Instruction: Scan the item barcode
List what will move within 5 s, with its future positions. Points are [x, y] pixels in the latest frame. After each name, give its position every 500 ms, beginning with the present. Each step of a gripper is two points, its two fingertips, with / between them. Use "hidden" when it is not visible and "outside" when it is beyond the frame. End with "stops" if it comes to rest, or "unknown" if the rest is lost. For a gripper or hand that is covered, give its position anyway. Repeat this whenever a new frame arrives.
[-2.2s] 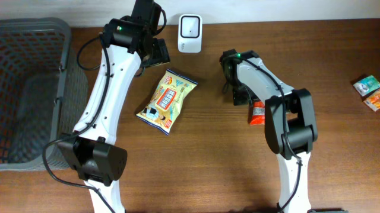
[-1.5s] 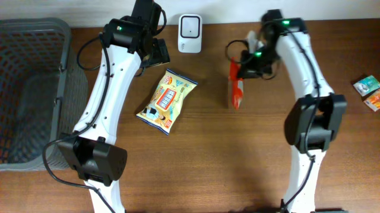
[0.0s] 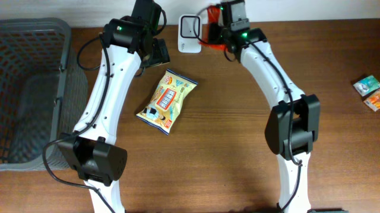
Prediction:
red snack packet: [214, 28] [197, 15] [353, 73] [356, 91] stops
yellow snack bag with blue edges: [167, 101] [167, 101] [167, 101] [167, 101] [172, 101] [176, 102] hidden [242, 98] stops
robot's right gripper: [213, 28]/[213, 28] [198, 15]/[198, 15] [359, 59]/[359, 59] [292, 54]/[307, 67] [179, 80]/[196, 82] [222, 70]/[222, 70] [256, 78]/[256, 78] [246, 81]/[249, 81] [274, 94]/[282, 96] [220, 111]/[229, 112] [259, 93]/[283, 102]

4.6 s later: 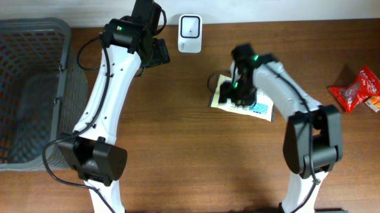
yellow snack bag with blue edges: [242, 98] [242, 98] [234, 93] [254, 79] [305, 60] [293, 70] [281, 81] [249, 54] [201, 41] [220, 43] [309, 73]
robot's right gripper: [220, 101]/[235, 103] [255, 100]/[274, 108] [299, 63]/[300, 63] [257, 74]/[257, 74] [324, 47]/[324, 47] [225, 80]/[231, 78] [267, 67]/[286, 82] [263, 74]/[263, 75] [186, 34]/[186, 34] [229, 36]/[229, 36] [339, 61]/[367, 74]

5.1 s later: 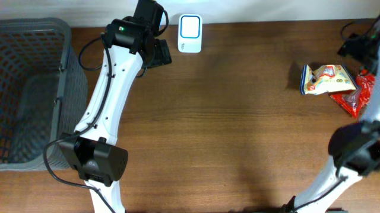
robot's left gripper: [129, 64]/[160, 56] [129, 64]/[160, 56] [129, 64]/[160, 56] [129, 64]/[160, 56] [129, 64]/[160, 56] [129, 64]/[160, 56] [129, 64]/[160, 56] [142, 67]/[173, 63] [136, 100]/[167, 105] [112, 127]/[143, 129] [88, 137]/[120, 132]
robot's right gripper: [346, 55]/[375, 72] [238, 120]/[271, 119] [229, 123]/[260, 117] [247, 132]/[277, 120] [249, 136]/[279, 124] [267, 129]/[298, 127] stops

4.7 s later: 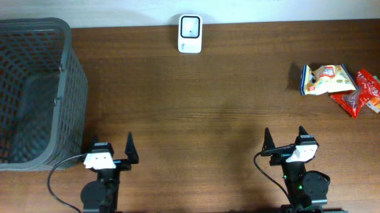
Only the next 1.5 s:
robot's left gripper: [96, 135]/[128, 133] [88, 137]/[120, 132] stops

